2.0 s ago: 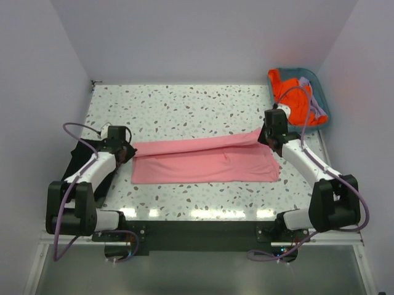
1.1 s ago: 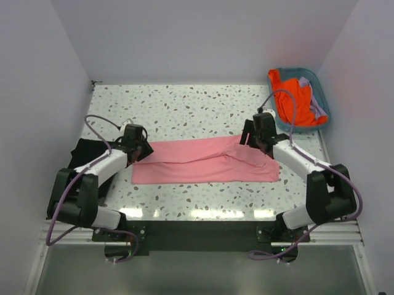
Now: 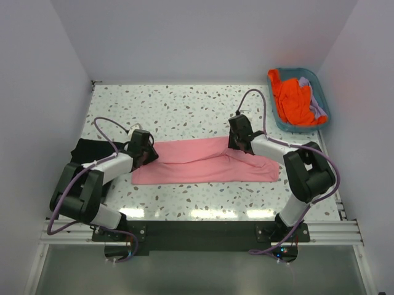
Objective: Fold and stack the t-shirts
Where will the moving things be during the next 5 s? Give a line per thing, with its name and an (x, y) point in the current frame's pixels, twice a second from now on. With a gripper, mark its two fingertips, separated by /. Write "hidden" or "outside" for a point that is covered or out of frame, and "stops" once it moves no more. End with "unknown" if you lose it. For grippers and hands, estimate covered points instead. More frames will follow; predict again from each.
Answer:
robot's left gripper: (152, 158)/(157, 155) (152, 158)/(156, 155) (152, 158)/(156, 155) (152, 158)/(156, 155) (153, 158)/(159, 155) (199, 157)/(210, 158) (220, 171)/(231, 169) (227, 171)/(236, 169) (233, 169)/(235, 168) (231, 170)/(231, 170) (228, 170)/(228, 170)
robot's right gripper: (232, 144)/(239, 144) (229, 141)/(236, 142) (236, 146)/(236, 146) (230, 161)/(230, 161) (239, 156)/(251, 157) (256, 151)/(268, 154) (261, 148)/(272, 153) (261, 148)/(271, 152) (262, 149)/(272, 153) (262, 151)/(272, 155) (263, 153)/(272, 156)

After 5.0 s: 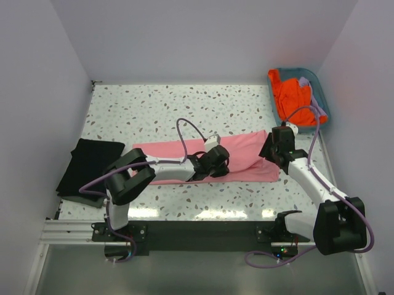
robot's left gripper: (228, 170)/(228, 170) (224, 171)/(227, 170) (195, 156)/(208, 156) (180, 163)/(190, 163) (185, 167)/(194, 167) (201, 176)/(210, 175) (197, 165)/(209, 164) (179, 171)/(189, 171) (178, 188)/(183, 188) (188, 197)/(198, 197) (185, 173)/(196, 171)
robot's right gripper: (263, 153)/(272, 156) (262, 154)/(272, 158) (252, 158)/(262, 160) (249, 155)/(259, 157) (240, 138)/(250, 140) (228, 125)/(237, 125) (223, 117)/(238, 115) (230, 120)/(247, 121) (223, 123)/(235, 124) (215, 110)/(230, 110) (220, 114)/(238, 114)

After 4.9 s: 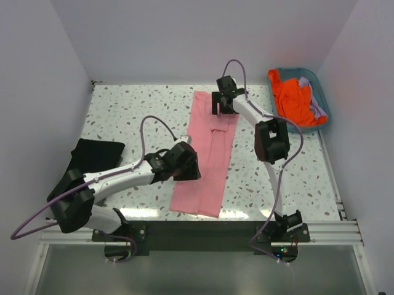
pink t-shirt: (207, 155) (207, 155) (207, 155) (207, 155) (208, 155) (210, 157) (211, 157) (212, 158) (212, 148) (212, 139) (212, 136)
robot's left gripper: (189, 176)/(200, 175) (169, 191)/(178, 190) (172, 199)/(181, 198) (172, 200)/(178, 200) (175, 204)/(175, 204) (171, 207)/(180, 207) (177, 212)/(184, 211) (185, 219)/(185, 219) (191, 178)/(191, 178) (196, 150)/(196, 150) (196, 137)/(196, 137)
robot's right gripper: (218, 112)/(235, 112) (222, 152)/(237, 152) (215, 211)/(227, 209) (215, 214)/(222, 213) (226, 214)/(226, 214) (231, 216)/(231, 216) (231, 216)/(231, 216) (231, 213)/(231, 213) (230, 179)/(230, 179) (228, 149)/(228, 149) (231, 139)/(231, 139)

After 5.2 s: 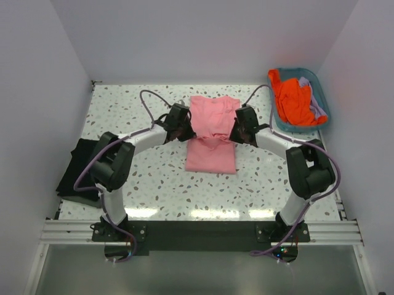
pink t-shirt: (212, 135) (212, 133) (212, 133) (213, 132) (214, 131) (216, 130) (216, 130) (215, 131) (211, 142) (206, 152) (205, 154)
robot's left gripper: (195, 135)/(195, 135) (188, 132)/(197, 128) (203, 132)/(203, 132) (197, 128)/(197, 128) (196, 128)/(196, 128) (194, 125)/(196, 124) (198, 119)/(200, 118) (196, 132)/(197, 132) (188, 149)/(189, 149) (175, 148)/(184, 144) (173, 190)/(182, 186)
robot's right gripper: (231, 138)/(231, 138) (229, 131)/(238, 134) (218, 132)/(222, 133) (220, 129)/(224, 130) (224, 127)/(228, 129) (225, 124)/(230, 126) (231, 123)/(237, 125) (230, 132)/(235, 133) (226, 154)/(231, 155) (230, 152)/(243, 154) (231, 189)/(243, 191)

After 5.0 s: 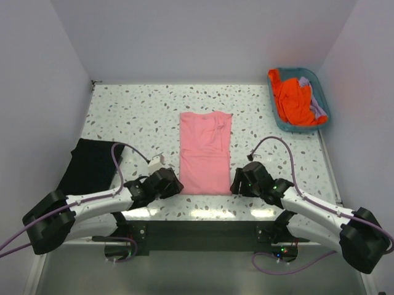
pink t-shirt: (205, 154) (205, 154) (205, 154) (205, 154) (205, 158) (206, 161) (202, 147) (205, 138) (206, 137) stops
robot's left gripper: (173, 190)/(182, 186) (180, 191)/(186, 188) (178, 196)/(186, 192) (184, 195)/(187, 192) (183, 202)/(183, 202) (184, 190)/(184, 190) (179, 139)/(179, 139) (186, 115)/(186, 114) (171, 111)/(182, 105) (172, 132)/(185, 128) (179, 130)/(190, 128)
robot's right gripper: (231, 189)/(243, 191) (224, 189)/(233, 191) (224, 191)/(232, 193) (226, 192)/(230, 193) (232, 201)/(232, 201) (233, 190)/(233, 190) (222, 143)/(222, 143) (228, 123)/(228, 123) (225, 123)/(239, 127) (221, 138)/(231, 140) (224, 132)/(231, 134)

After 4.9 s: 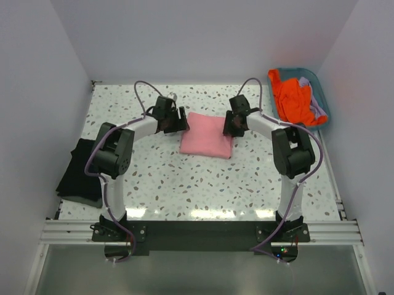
pink t-shirt: (207, 135) (209, 133) (180, 132) (148, 131) (121, 131) (109, 131) (104, 129) (100, 128) (102, 153) (102, 159) (102, 159)
robot's left gripper: (177, 131)/(189, 128) (194, 129)/(196, 129) (170, 132)/(171, 132) (127, 127)/(127, 127) (105, 120)/(105, 120) (96, 115)/(96, 115) (91, 111)/(91, 111) (84, 110)/(84, 109) (83, 153)/(85, 148) (78, 188)/(85, 165) (88, 173)/(96, 155)
robot's right gripper: (225, 134)/(233, 136) (218, 126)/(225, 128) (220, 117)/(235, 120) (207, 116)/(223, 117) (203, 120)/(219, 121) (202, 122)/(218, 122) (202, 123)/(218, 123) (203, 124)/(219, 124) (200, 137)/(216, 135) (206, 151)/(222, 148) (200, 155)/(216, 152)

